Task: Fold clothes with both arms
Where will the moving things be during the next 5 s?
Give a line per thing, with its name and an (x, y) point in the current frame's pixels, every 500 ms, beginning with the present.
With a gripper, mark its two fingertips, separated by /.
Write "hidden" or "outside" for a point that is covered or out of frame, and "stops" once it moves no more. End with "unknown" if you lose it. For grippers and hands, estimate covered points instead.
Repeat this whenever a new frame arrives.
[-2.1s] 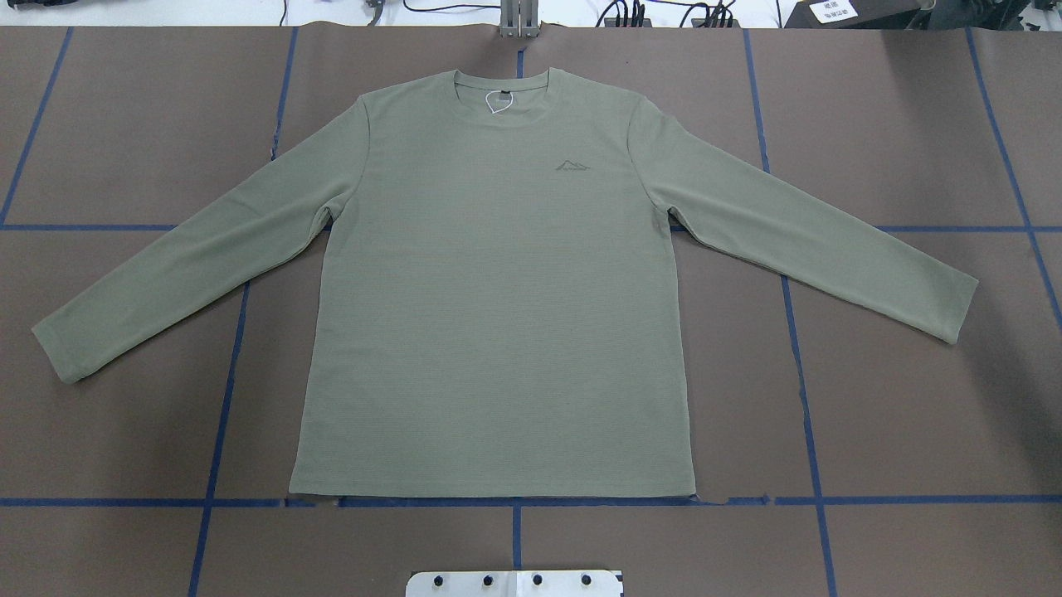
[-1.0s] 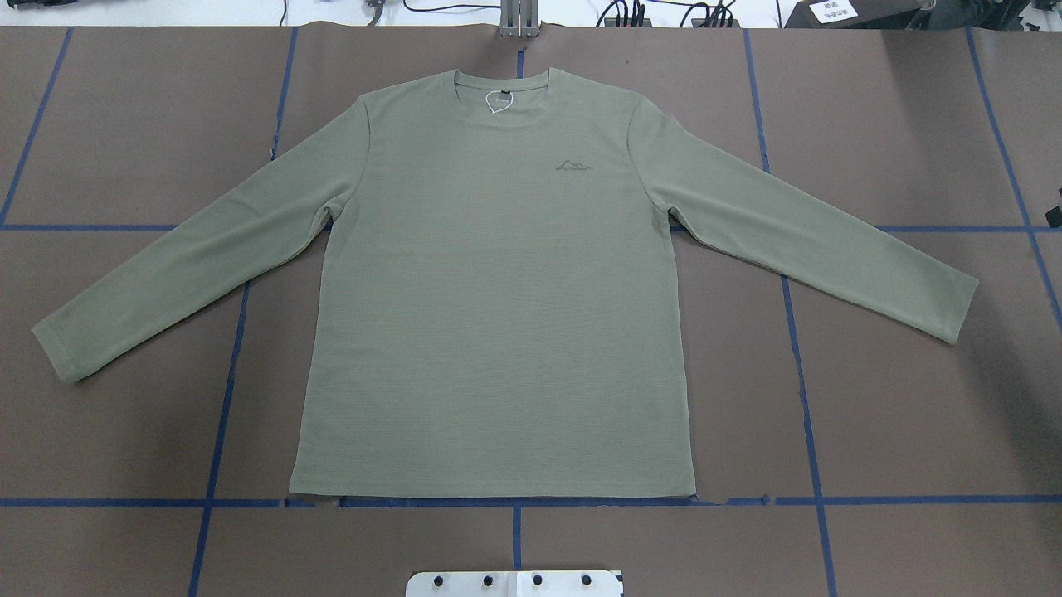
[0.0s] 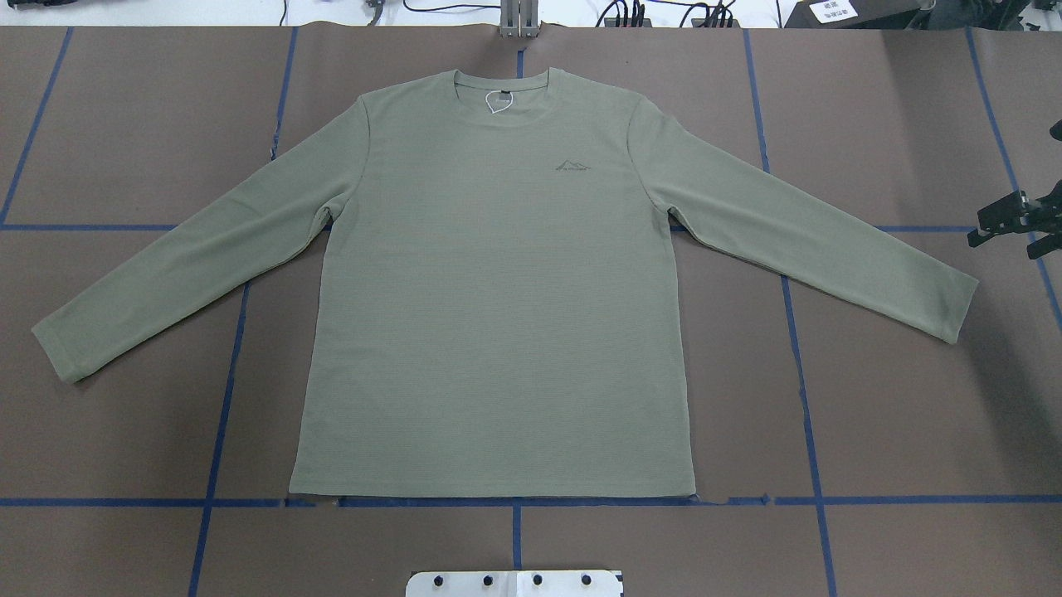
green long-sleeve shirt: (498, 284) (498, 284) (498, 284) (498, 284) (498, 284) (498, 284) (498, 284) (492, 283) (480, 282) (467, 283) (460, 285)
robot's right gripper: (971, 243)/(1026, 253) (949, 259)/(1004, 270) (942, 265)/(995, 277) (947, 273)/(985, 282) (948, 275)/(983, 283) (959, 281)/(967, 283) (951, 267)/(954, 268) (875, 213)/(878, 214) (727, 154)/(729, 155) (558, 89)/(561, 91) (432, 131)/(435, 132)

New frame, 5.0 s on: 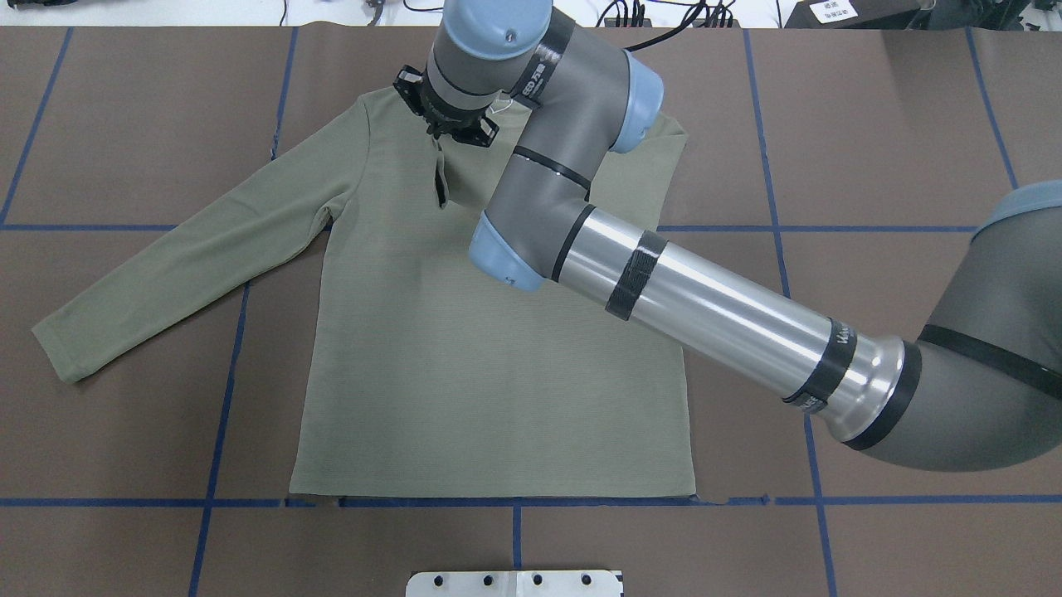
robot's left gripper: outside outside outside outside outside outside outside/(18, 222) (1, 250)/(53, 252) (18, 280)/(66, 281) (19, 307)/(66, 309) (29, 324)/(72, 326)
robot's right gripper: (433, 130)/(436, 132) (364, 158)/(367, 160) (353, 156)/(356, 158) (343, 140)/(351, 145) (298, 116)/(344, 143) (387, 93)/(446, 134) (518, 115)/(571, 156) (588, 128)/(640, 165) stops

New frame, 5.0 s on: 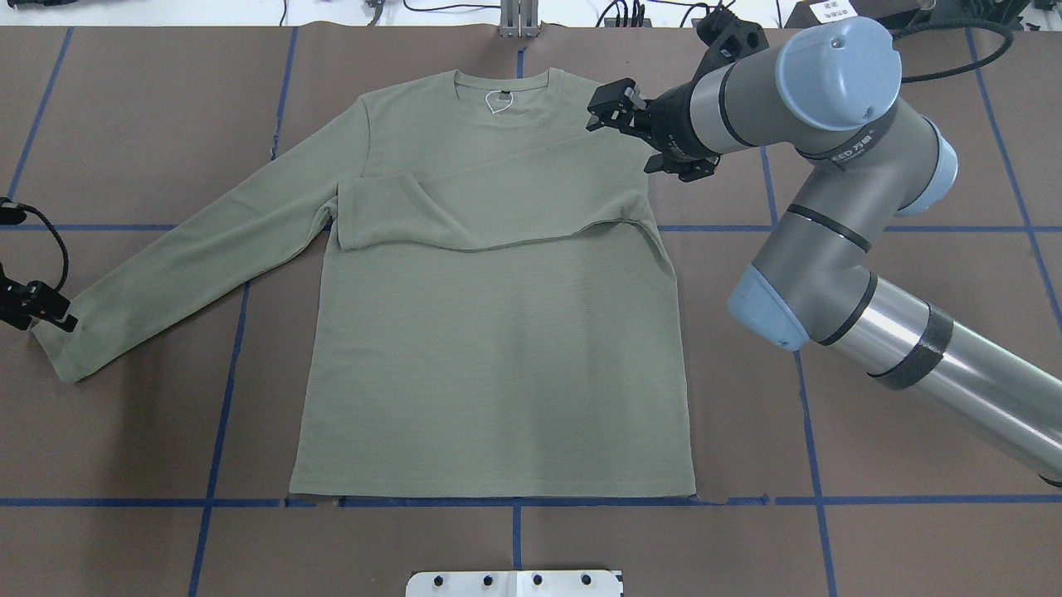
green long-sleeve shirt: (458, 287) (458, 287) (458, 287) (463, 287) (486, 288) (496, 291) stops
robot's left gripper: (29, 324)/(72, 326) (32, 331)/(65, 333) (71, 323)/(72, 323) (144, 279)/(145, 279) (335, 191)/(337, 191) (507, 148)/(509, 147) (582, 175)/(584, 175) (620, 212)/(622, 212) (638, 221)/(640, 221) (643, 208)/(646, 207) (631, 207)/(670, 196)
robot's right gripper: (592, 125)/(645, 164) (591, 125)/(644, 163) (592, 125)/(645, 164) (620, 117)/(672, 157) (698, 118)/(749, 152) (749, 120)/(800, 152) (813, 120)/(866, 149) (820, 123)/(873, 151) (820, 124)/(873, 152) (818, 123)/(871, 151) (812, 120)/(864, 149)

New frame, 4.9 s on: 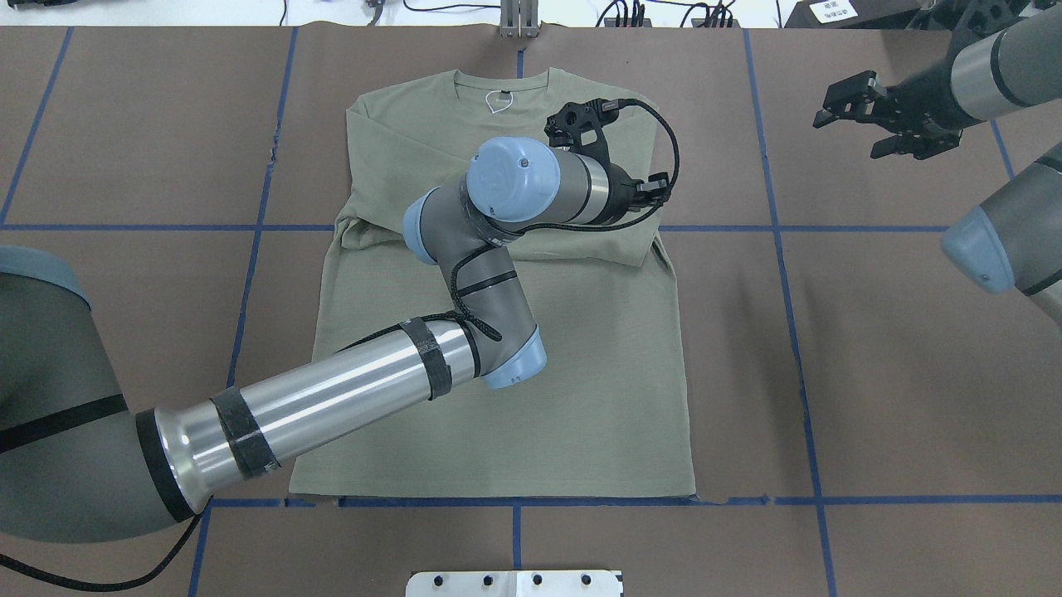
robot's left gripper: (639, 205)/(662, 199) (600, 229)/(649, 214) (503, 272)/(546, 259) (427, 309)/(468, 297) (403, 324)/(444, 310) (401, 323)/(442, 308) (400, 318)/(440, 303) (399, 320)/(439, 298) (339, 394)/(378, 369) (302, 463)/(348, 437) (292, 478)/(337, 455)
robot's right gripper: (815, 121)/(868, 149) (797, 146)/(849, 177) (748, 285)/(803, 313) (672, 434)/(728, 464) (656, 470)/(710, 504) (653, 471)/(701, 502) (674, 479)/(687, 487) (683, 481)/(685, 482) stops

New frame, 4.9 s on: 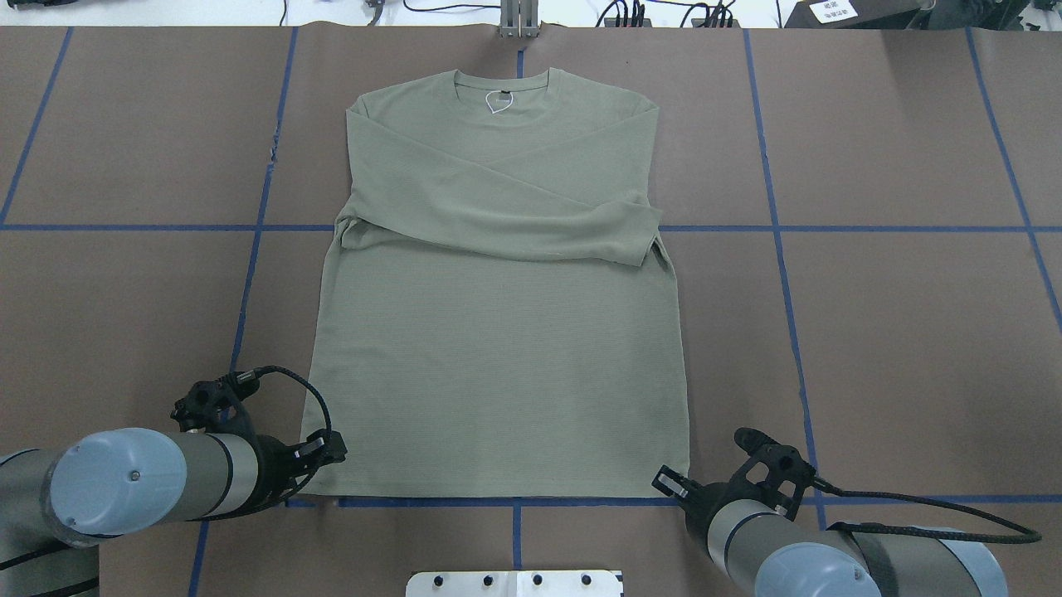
green long-sleeve shirt: (499, 294) (499, 294) (499, 294) (499, 294) (505, 315) (515, 344) (516, 339) (513, 287) (510, 259) (507, 241) (506, 230)
robot's left gripper: (296, 475)/(341, 452) (283, 487)/(328, 465) (287, 487)/(316, 472) (297, 482)/(299, 481) (320, 512)/(322, 511) (331, 559)/(333, 557) (325, 529)/(327, 528) (342, 383)/(344, 382) (329, 271)/(331, 270) (323, 193)/(324, 193) (329, 168)/(331, 168)
robot's right gripper: (675, 481)/(677, 483) (675, 482)/(677, 483) (674, 482)/(676, 483) (674, 481)/(676, 482) (685, 499)/(687, 501) (731, 534)/(733, 535) (743, 485)/(745, 486) (708, 349)/(711, 350) (683, 224)/(685, 225) (679, 167)/(681, 168) (669, 154)/(671, 155)

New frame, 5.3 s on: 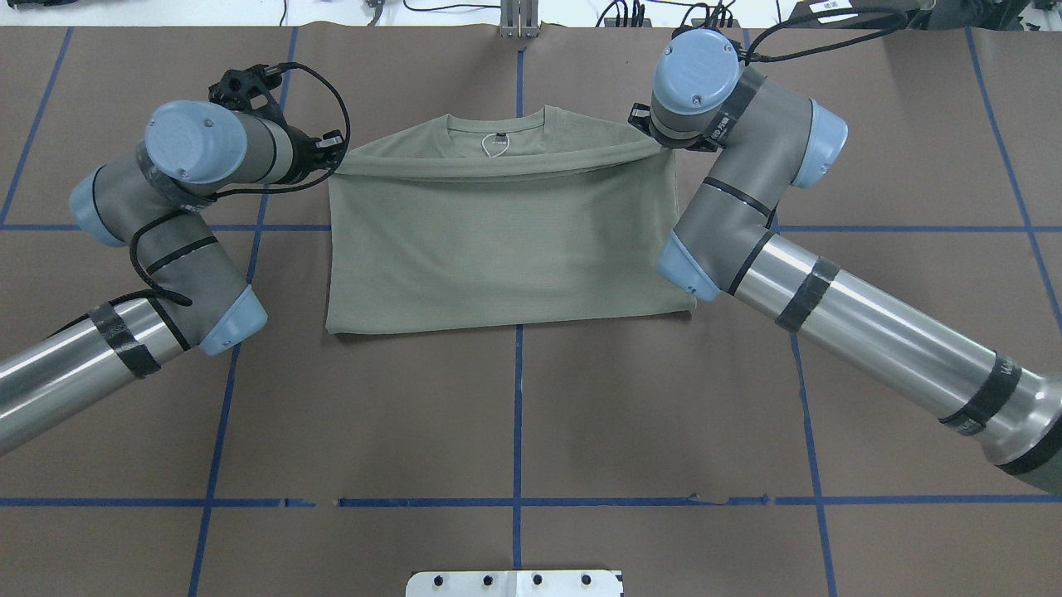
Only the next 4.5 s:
robot's left gripper: (328, 162)/(330, 162) (329, 158)/(331, 158) (327, 159)/(329, 159) (325, 158)/(327, 157) (304, 155)/(337, 143) (299, 138)/(335, 124) stops
robot's right gripper: (669, 142)/(671, 143) (667, 139)/(669, 140) (663, 136)/(665, 137) (658, 134)/(663, 135) (641, 122)/(667, 131) (658, 168)/(692, 184) (678, 242)/(717, 266) (671, 264)/(711, 292) (670, 271)/(707, 296) (668, 280)/(700, 302)

